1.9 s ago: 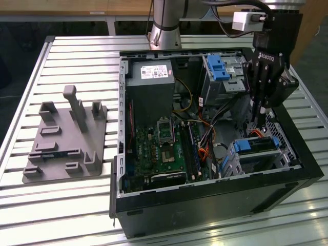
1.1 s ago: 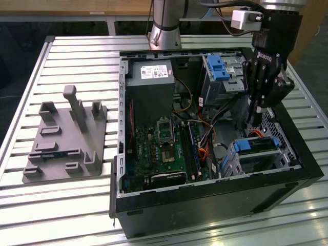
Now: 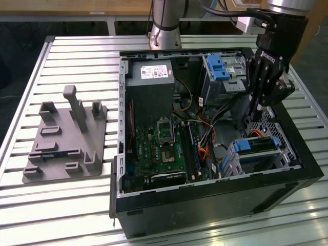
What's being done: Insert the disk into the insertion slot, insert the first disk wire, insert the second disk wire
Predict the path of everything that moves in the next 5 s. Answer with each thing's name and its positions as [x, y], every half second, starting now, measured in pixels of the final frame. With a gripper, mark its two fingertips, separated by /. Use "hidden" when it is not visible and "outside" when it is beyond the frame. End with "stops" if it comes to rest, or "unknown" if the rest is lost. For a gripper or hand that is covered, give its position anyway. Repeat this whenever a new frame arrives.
gripper: [256, 108]/[259, 110] [257, 108]/[260, 110] [257, 108]/[260, 110] [258, 110]/[261, 113] [258, 111]/[261, 113] [255, 112]/[257, 114] [255, 112]/[258, 114] [255, 111]/[258, 114] [257, 112]/[259, 115] [257, 114]/[260, 116] [258, 115]/[260, 118]

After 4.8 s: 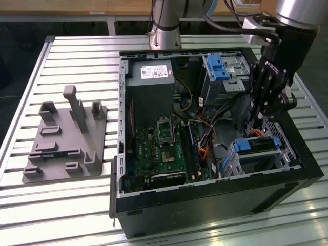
gripper: [257, 114]/[260, 116] [260, 117]/[262, 120] [260, 118]/[263, 122] [259, 118]/[262, 121] [259, 118]/[262, 121] [259, 118]/[262, 121] [258, 116]/[260, 120] [258, 116]/[261, 120] [258, 117]/[261, 120] [260, 118]/[262, 121] [261, 120]/[264, 123]

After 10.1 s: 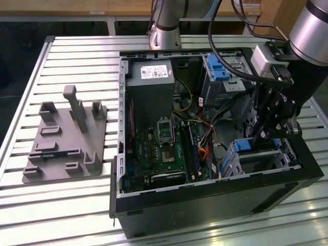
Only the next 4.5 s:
gripper: [261, 124]/[264, 128] [261, 125]/[264, 129] [261, 124]/[264, 129] [260, 117]/[269, 128] [263, 110]/[273, 122] [266, 104]/[276, 116] [268, 96]/[278, 107] [271, 99]/[274, 103] stops

